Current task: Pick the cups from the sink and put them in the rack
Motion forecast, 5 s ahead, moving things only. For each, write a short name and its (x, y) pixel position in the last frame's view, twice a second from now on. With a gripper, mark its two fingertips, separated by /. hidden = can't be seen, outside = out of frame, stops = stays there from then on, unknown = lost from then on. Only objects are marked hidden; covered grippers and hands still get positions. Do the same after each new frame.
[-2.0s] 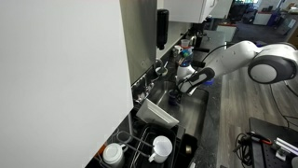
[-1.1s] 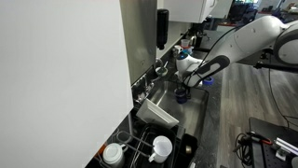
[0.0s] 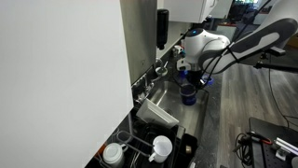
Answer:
blue travel mug: (188, 94) (185, 88) (185, 93) (185, 99) (186, 104) (187, 110) (182, 113) (173, 115) (173, 116) (173, 117) (173, 119)
gripper: (194, 89)/(196, 90) (190, 81)/(192, 82) (187, 84)/(189, 86) (188, 92)/(191, 94) (191, 97)/(194, 98) (193, 101)/(196, 102) (189, 106)/(192, 107) (180, 108)/(183, 110) (180, 108)/(183, 110) (180, 109)/(183, 111) (180, 113)/(183, 114)

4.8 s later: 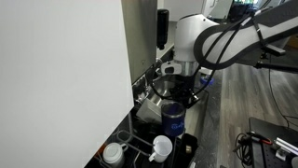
blue travel mug: (173, 119) (172, 118) (170, 118) (169, 119) (170, 122) (170, 123) (169, 126) (167, 130) (163, 133) (158, 132) (157, 131)
white ceramic mug: (161, 149) (161, 149) (161, 149) (161, 149) (161, 151) (161, 152) (160, 154) (159, 160) (157, 164) stops
gripper: (180, 111)/(183, 113) (179, 113)/(182, 114) (176, 108)/(179, 109) (175, 106)/(178, 108) (175, 112)/(178, 114) (175, 112)/(178, 113) (173, 114)/(177, 116) (171, 117)/(174, 119) (169, 121)/(173, 123) (165, 120)/(168, 122) (166, 120)/(168, 122)

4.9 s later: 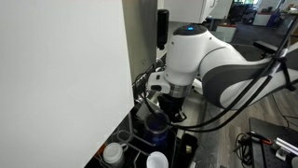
blue travel mug: (157, 130) (157, 133) (156, 135) (157, 136) (158, 138) (162, 140) (165, 142) (168, 144) stops
gripper: (166, 119)/(168, 122) (167, 123)/(169, 125) (167, 129)/(169, 132) (167, 129)/(169, 132) (168, 131)/(170, 133) (167, 131)/(172, 137) (164, 127)/(176, 141) (167, 124)/(186, 139) (175, 104)/(192, 118) (187, 81)/(198, 94) (200, 63)/(202, 74)

